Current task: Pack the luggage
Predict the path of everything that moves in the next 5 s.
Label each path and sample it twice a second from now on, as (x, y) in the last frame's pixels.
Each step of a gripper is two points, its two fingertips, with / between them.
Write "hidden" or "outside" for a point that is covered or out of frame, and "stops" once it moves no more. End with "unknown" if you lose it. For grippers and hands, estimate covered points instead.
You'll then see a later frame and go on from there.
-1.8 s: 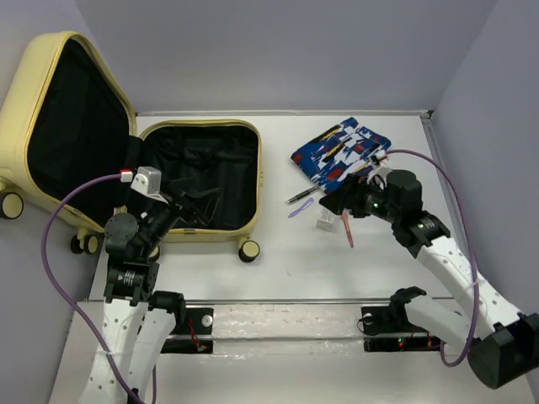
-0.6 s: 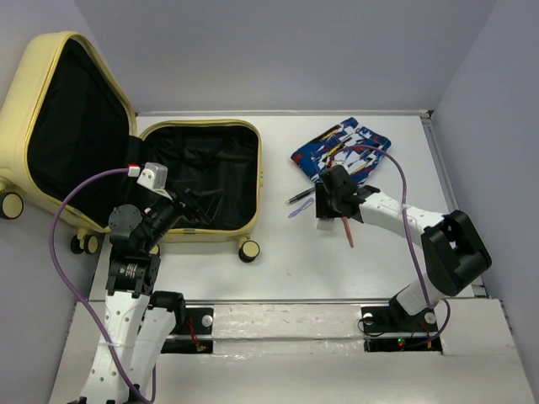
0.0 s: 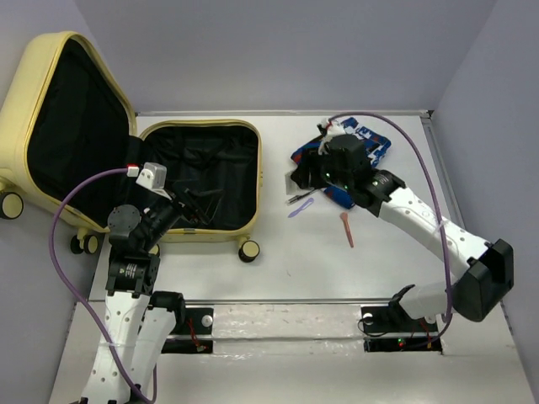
small white box: (296, 182) hidden (159, 210) stops
black pen-shaped tube: (302, 195) (302, 195) (302, 195) (300, 195) (299, 192) (265, 164) hidden hidden hidden hidden hidden
lavender plastic applicator: (301, 208) (301, 208) (301, 208) (301, 208) (315, 214) (319, 215) (319, 215) (321, 214) (312, 208) (240, 214) (200, 217)
robot's right gripper: (291, 175)/(305, 172) (268, 166)/(282, 164) (299, 185)/(315, 185) (300, 191)/(312, 191) (299, 187)/(302, 187) (274, 150)/(277, 150) (293, 183)/(303, 182) (315, 212)/(327, 210) (315, 210)/(317, 210) (233, 167)/(253, 160) (341, 221)/(360, 226)

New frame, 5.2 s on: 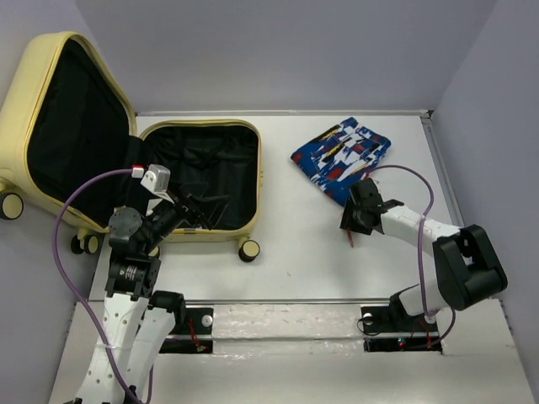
orange makeup brush: (348, 229) (306, 209) (209, 194) (195, 192) stops
blue patterned folded garment: (342, 160) (342, 160) (342, 160) (342, 160) (345, 172) (348, 185) (351, 192) (353, 194) (353, 194) (352, 193) (349, 191)
robot's left gripper: (209, 183)/(230, 194) (209, 183)/(230, 195) (206, 184)/(228, 194) (206, 184)/(228, 193) (224, 185)/(245, 192) (300, 203)/(327, 207) (299, 200)/(325, 198) (299, 194)/(322, 187) (309, 190)/(313, 188) stops
robot's right gripper: (343, 226)/(354, 229) (315, 212)/(316, 212) (260, 178)/(282, 177) (347, 187)/(367, 200) (351, 203)/(352, 204) (353, 221)/(355, 222) (353, 227)/(355, 228) (346, 226)/(357, 233) (368, 189)/(387, 205) (376, 181)/(392, 199) (370, 177)/(373, 182)

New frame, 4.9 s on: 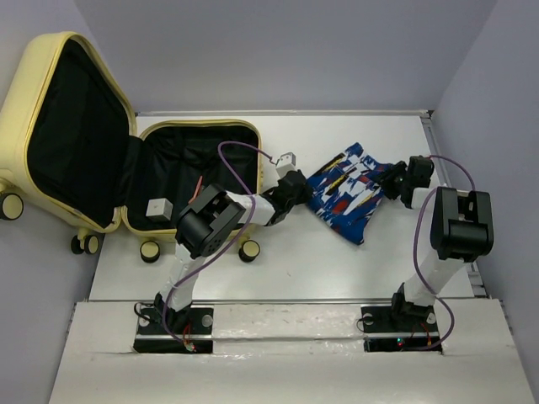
yellow wheeled suitcase: (126, 148) (126, 148) (126, 148) (126, 148) (126, 148) (126, 148) (126, 148) (134, 149) (165, 151) (204, 159) (224, 173)
blue patterned folded garment: (349, 191) (349, 189) (280, 144) (229, 155) (208, 181) (208, 181) (208, 181) (209, 180) (213, 178) (217, 177) hidden
robot's left gripper: (308, 190)/(312, 189) (307, 187)/(311, 187) (271, 132)/(274, 131) (151, 159)/(175, 139) (74, 229)/(97, 198) (61, 229)/(85, 196) (52, 220)/(68, 197) (63, 200)/(64, 199) (131, 188)/(133, 187) (255, 198)/(285, 215) (177, 129)/(208, 119)
robot's right gripper: (372, 178)/(376, 185) (368, 164)/(370, 169) (326, 112)/(329, 114) (214, 131)/(230, 136) (224, 145)/(243, 144) (234, 154)/(250, 147) (237, 160)/(253, 153) (255, 164)/(276, 161) (265, 160)/(266, 160) (275, 160)/(276, 160) (295, 164)/(311, 166)

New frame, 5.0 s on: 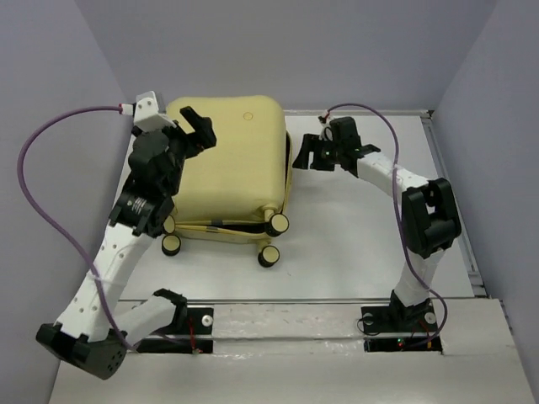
yellow wheeled suitcase: (224, 173) (221, 173) (221, 173) (243, 170) (260, 174) (263, 175) (263, 175) (263, 181) (279, 183) (301, 175) (302, 172)
robot's left gripper: (176, 129)/(207, 119) (123, 166)/(135, 149) (135, 183)/(135, 183) (172, 198)/(172, 198) (211, 202)/(211, 202) (174, 103)/(179, 99) (178, 106)/(182, 104) (202, 147)/(203, 147) (201, 194)/(201, 193) (248, 226)/(248, 226) (250, 223)/(254, 221)
robot's right gripper: (295, 164)/(311, 166) (316, 169)/(317, 169) (298, 182)/(298, 182) (303, 169)/(303, 169) (309, 117)/(327, 121) (318, 175)/(318, 175) (330, 203)/(330, 203) (327, 207)/(327, 207) (331, 167)/(335, 168) (310, 122)/(323, 123) (348, 187)/(348, 187)

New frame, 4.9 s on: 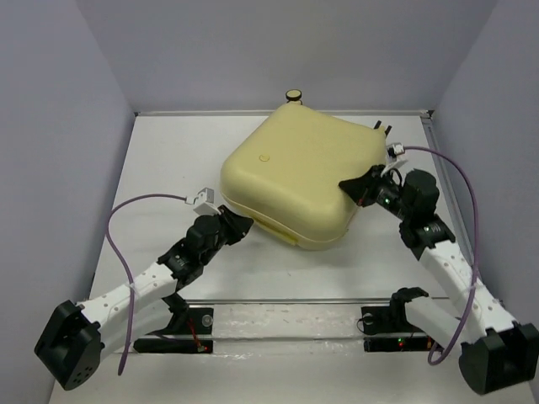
yellow wheeled suitcase: (303, 173) (297, 168) (292, 162) (291, 161) (291, 161) (293, 158) (295, 156) (292, 160) (287, 171) (286, 173) (285, 167)
robot's left gripper: (248, 221)/(251, 219) (265, 230)/(268, 229) (266, 228)/(271, 227) (258, 219)/(268, 218) (256, 218)/(268, 217) (266, 216)/(274, 216) (284, 215)/(288, 215) (294, 188)/(302, 189) (210, 124)/(233, 117) (187, 139)/(206, 130) (206, 148)/(208, 147)
robot's right gripper: (341, 182)/(341, 182) (351, 212)/(352, 212) (323, 200)/(327, 200) (309, 230)/(316, 227) (306, 220)/(311, 217) (305, 218)/(305, 218) (290, 230)/(291, 230) (275, 233)/(275, 233) (282, 255)/(293, 248) (332, 220)/(332, 220) (343, 192)/(343, 193)

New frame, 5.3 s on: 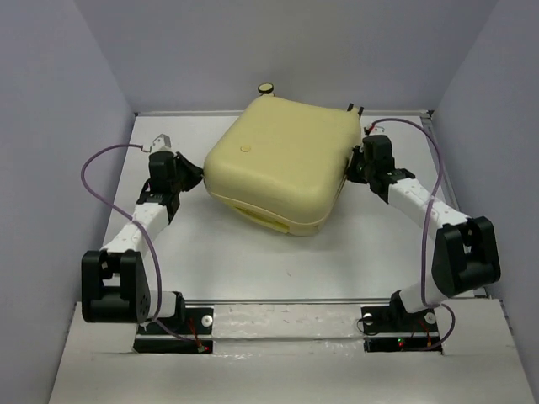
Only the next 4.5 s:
yellow wheeled suitcase: (284, 163) (280, 161) (279, 161) (279, 161) (280, 158) (287, 151) stops
robot's left gripper: (204, 171)/(205, 171) (199, 157)/(206, 154) (240, 233)/(245, 232) (265, 218)/(272, 217) (279, 211)/(286, 209) (305, 194)/(313, 194) (276, 169)/(290, 168) (261, 208)/(274, 207) (270, 207)/(283, 207) (281, 200)/(292, 200)
robot's right gripper: (344, 170)/(345, 170) (339, 180)/(343, 180) (313, 230)/(321, 227) (309, 223)/(315, 221) (308, 224)/(308, 224) (267, 261)/(267, 261) (310, 222)/(318, 221) (337, 211)/(349, 212) (326, 208)/(336, 206) (329, 207)/(330, 207)

